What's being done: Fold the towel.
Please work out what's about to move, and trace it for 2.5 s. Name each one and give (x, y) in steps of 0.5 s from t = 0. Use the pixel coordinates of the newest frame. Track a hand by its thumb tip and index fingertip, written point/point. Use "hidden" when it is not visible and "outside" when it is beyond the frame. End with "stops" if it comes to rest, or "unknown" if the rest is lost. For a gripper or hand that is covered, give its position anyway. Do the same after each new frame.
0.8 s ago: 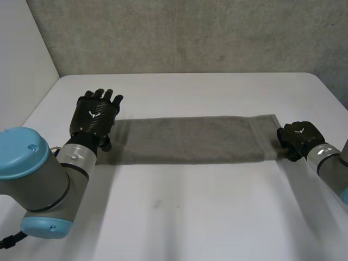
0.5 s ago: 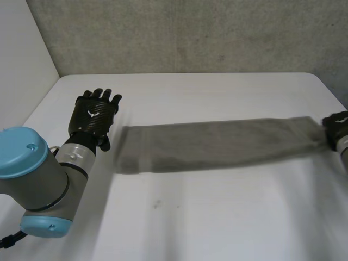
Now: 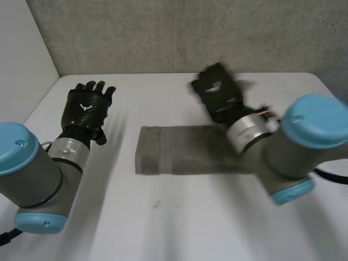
gray towel: (220, 141) (194, 149) (189, 151) (189, 151) (177, 152) (170, 155)
left robot hand: (102, 142)/(113, 89) (110, 145)/(120, 90) (122, 157)/(134, 104) (135, 172)/(149, 121) (116, 155)/(126, 103) (132, 146)/(139, 94)
right robot hand: (211, 103)/(195, 87) (199, 151)/(177, 111) (220, 161)/(205, 132) (249, 163)/(245, 152) (192, 167)/(177, 149) (175, 164)/(157, 129)

